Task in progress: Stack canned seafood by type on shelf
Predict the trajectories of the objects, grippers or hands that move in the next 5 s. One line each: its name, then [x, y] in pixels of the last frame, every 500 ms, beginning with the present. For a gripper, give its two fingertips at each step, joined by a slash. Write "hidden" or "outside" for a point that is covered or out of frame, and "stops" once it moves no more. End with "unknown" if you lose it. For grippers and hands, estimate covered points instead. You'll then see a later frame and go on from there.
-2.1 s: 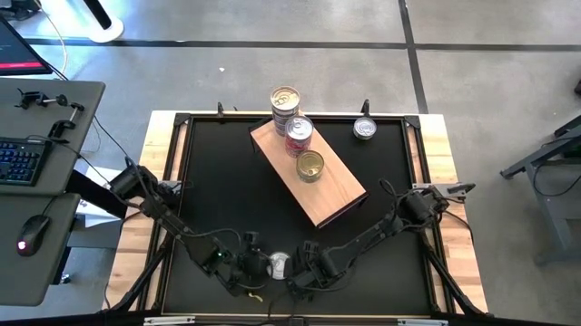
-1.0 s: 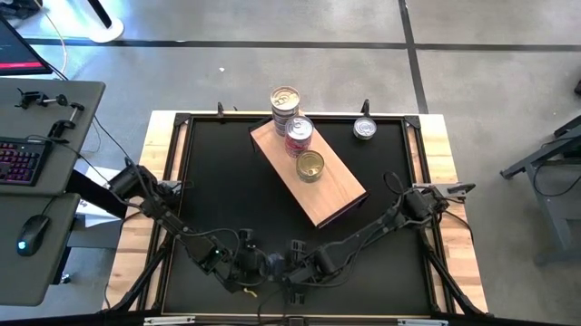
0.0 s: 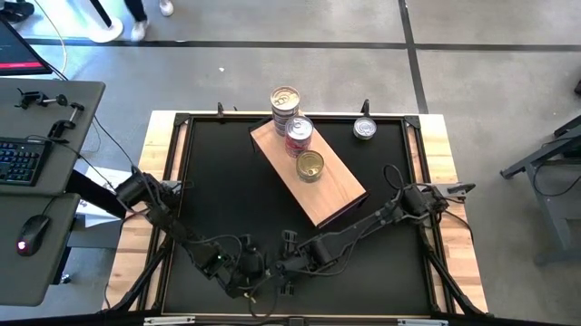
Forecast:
short silver can: hidden [276, 268] hidden hidden hidden hidden [262, 244] [273, 189] [307, 198] [321, 199] [322, 195]
left gripper: [261, 280]/[267, 259] [259, 281]/[264, 260] [254, 281]/[258, 265] [250, 282]/[253, 270] [245, 283]/[247, 274] [240, 297]/[241, 292] [229, 305]/[230, 302] [238, 288]/[238, 285] [248, 281]/[248, 278] [253, 277]/[253, 274] [255, 275]/[255, 272]
right gripper: [274, 257]/[273, 277] [276, 257]/[275, 278] [274, 255]/[276, 275] [271, 253]/[277, 271] [269, 251]/[279, 268] [269, 249]/[280, 266] [260, 236]/[268, 254] [271, 182]/[274, 198] [311, 191]/[302, 204] [328, 193]/[314, 204] [331, 190]/[314, 201]

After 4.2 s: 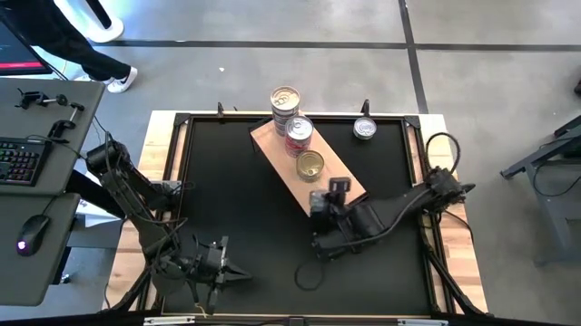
short silver can: [320, 201] [322, 197] [323, 194] stops
short silver can: [364, 129] [364, 129] [364, 129] [364, 129] [364, 129] [364, 129] [364, 129] [364, 129] [364, 129] [376, 145] [387, 168]
left gripper: [252, 278]/[252, 275] [254, 276]/[254, 273] [255, 274]/[255, 272] [257, 272]/[257, 270] [254, 282]/[254, 280] [257, 284]/[257, 281] [281, 248]/[281, 245] [300, 201]/[300, 198] [299, 200]/[300, 197] [280, 188]/[281, 186] [260, 186]/[261, 184]
right gripper: [327, 195]/[313, 206] [329, 192]/[314, 203] [332, 189]/[314, 200] [334, 186]/[315, 197] [338, 184]/[317, 200] [353, 173]/[343, 187] [367, 141]/[364, 157] [364, 122]/[362, 141] [360, 120]/[359, 137] [371, 136]/[369, 153] [382, 159]/[378, 175]

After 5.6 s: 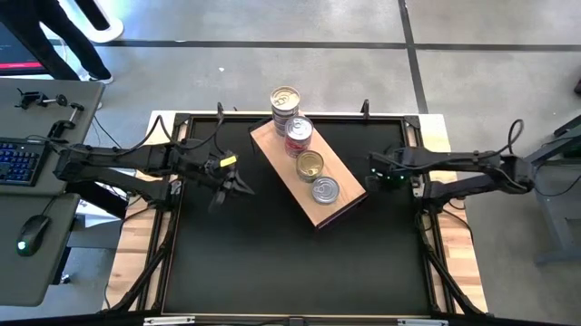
short silver can: [388, 175] [388, 175] [388, 175] [388, 175] [388, 180] [388, 191] [385, 207] [383, 223] [377, 243] [349, 265] [308, 287]
left gripper: [253, 194]/[254, 192] [258, 186]/[259, 184] [261, 183]/[261, 181] [261, 183]/[261, 182] [261, 184]/[261, 182] [261, 185]/[261, 183] [261, 185]/[261, 183] [260, 186]/[260, 184] [261, 188]/[261, 186] [249, 215]/[249, 213] [226, 259]/[228, 256]
right gripper: [381, 168]/[377, 184] [384, 166]/[378, 182] [385, 165]/[379, 181] [386, 165]/[379, 181] [388, 170]/[380, 187] [389, 181]/[380, 198] [384, 197]/[382, 216] [380, 213]/[383, 233] [373, 232]/[378, 253] [345, 254]/[351, 275] [303, 276]/[310, 297]

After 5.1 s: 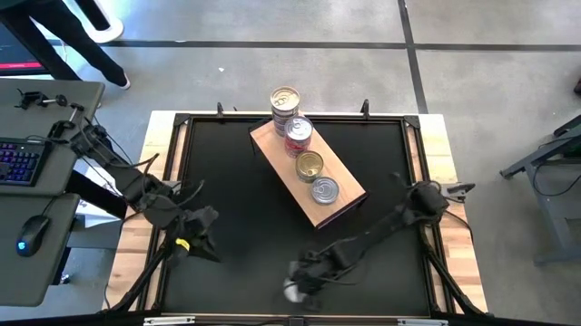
short silver can: [296, 289] [250, 259] [250, 250] [250, 248] [250, 248] [253, 250] [264, 258] [277, 267] [282, 271] stops
left gripper: [219, 263]/[221, 260] [219, 254]/[221, 249] [229, 268]/[233, 252] [225, 258]/[231, 240] [229, 255]/[236, 237] [240, 257]/[247, 241] [247, 263]/[253, 246] [253, 268]/[258, 251] [263, 274]/[270, 257] [269, 276]/[275, 263] [268, 276]/[274, 264]
right gripper: [291, 278]/[299, 299] [249, 247]/[251, 270] [264, 242]/[262, 268] [283, 267]/[282, 292] [312, 273]/[313, 297] [310, 260]/[312, 283] [303, 259]/[303, 280] [297, 262]/[294, 281] [294, 263]/[290, 280] [293, 263]/[288, 277] [305, 264]/[301, 280]

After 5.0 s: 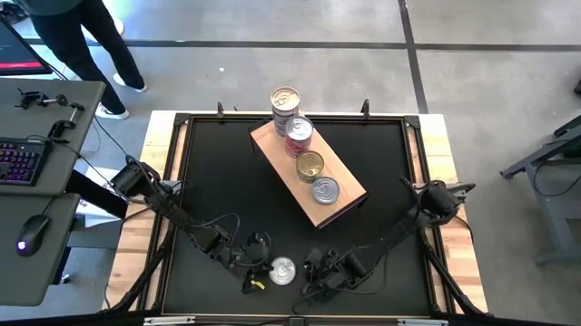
short silver can: [281, 271] [278, 272] [274, 272] [271, 270] [269, 268] [268, 266] [269, 262] [271, 258] hidden hidden [262, 230]
left gripper: [268, 276]/[274, 264] [266, 277]/[272, 264] [264, 277]/[270, 264] [263, 277]/[270, 263] [262, 276]/[269, 263] [259, 276]/[266, 262] [251, 275]/[257, 260] [237, 272]/[242, 259] [228, 270]/[231, 260] stops
right gripper: [305, 264]/[301, 280] [295, 264]/[292, 282] [286, 263]/[282, 281] [280, 259]/[275, 278] [277, 257]/[270, 277] [275, 256]/[267, 276] [275, 252]/[267, 272] [274, 245]/[273, 265] [270, 242]/[278, 260] [269, 240]/[278, 258] [262, 225]/[269, 243]

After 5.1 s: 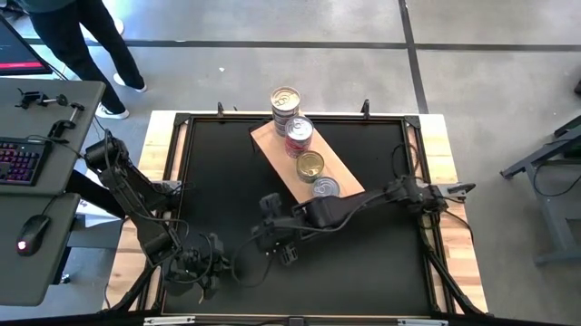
short silver can: [262, 230] [285, 201] [316, 191] [330, 183] stops
left gripper: [231, 269]/[232, 262] [235, 267]/[236, 263] [238, 266]/[238, 262] [240, 266]/[240, 262] [242, 263]/[242, 259] [244, 258]/[244, 255] [241, 250]/[241, 247] [241, 233]/[241, 230] [240, 211]/[240, 209] [230, 200]/[230, 198] [231, 199]/[231, 197]
right gripper: [261, 222]/[267, 239] [287, 193]/[282, 210] [325, 185]/[309, 199] [340, 179]/[321, 190] [339, 179]/[319, 190] [338, 179]/[318, 189] [340, 180]/[317, 190] [342, 181]/[318, 193] [351, 201]/[334, 217] [359, 225]/[362, 253] [350, 235]/[357, 255]

